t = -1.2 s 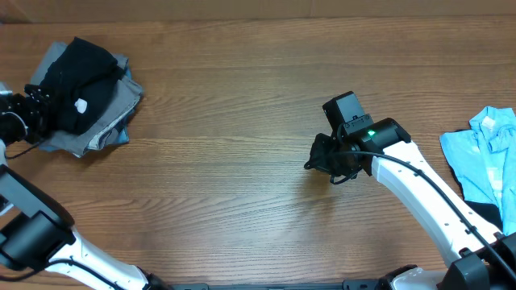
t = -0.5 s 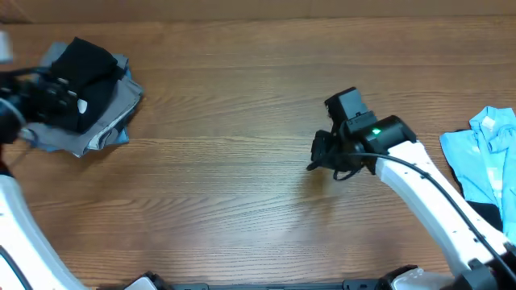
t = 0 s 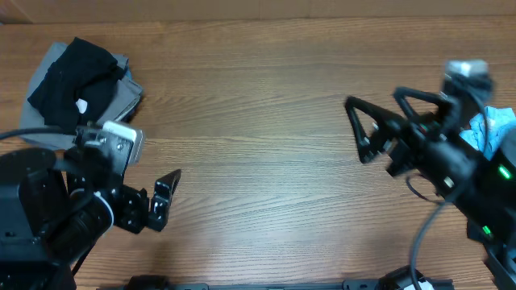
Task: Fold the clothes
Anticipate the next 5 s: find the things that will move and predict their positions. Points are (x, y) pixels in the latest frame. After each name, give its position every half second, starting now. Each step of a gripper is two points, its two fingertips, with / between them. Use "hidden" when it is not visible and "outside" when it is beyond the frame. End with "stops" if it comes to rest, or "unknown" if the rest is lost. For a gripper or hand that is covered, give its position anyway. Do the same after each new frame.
robot's left gripper: (124, 147)/(179, 167) (114, 160)/(170, 173) (114, 160)/(170, 173) (113, 160)/(169, 173) (113, 160)/(169, 173) (113, 160)/(169, 173) (113, 160)/(169, 173) (113, 160)/(169, 173) (105, 128)/(165, 142) (132, 160)/(181, 169) (146, 170)/(190, 176)
robot's right gripper: (349, 102)/(398, 93) (358, 128)/(407, 119) (358, 133)/(407, 123) (373, 115)/(432, 96) (376, 159)/(427, 151) (376, 171)/(422, 167) (371, 169)/(415, 165) stops

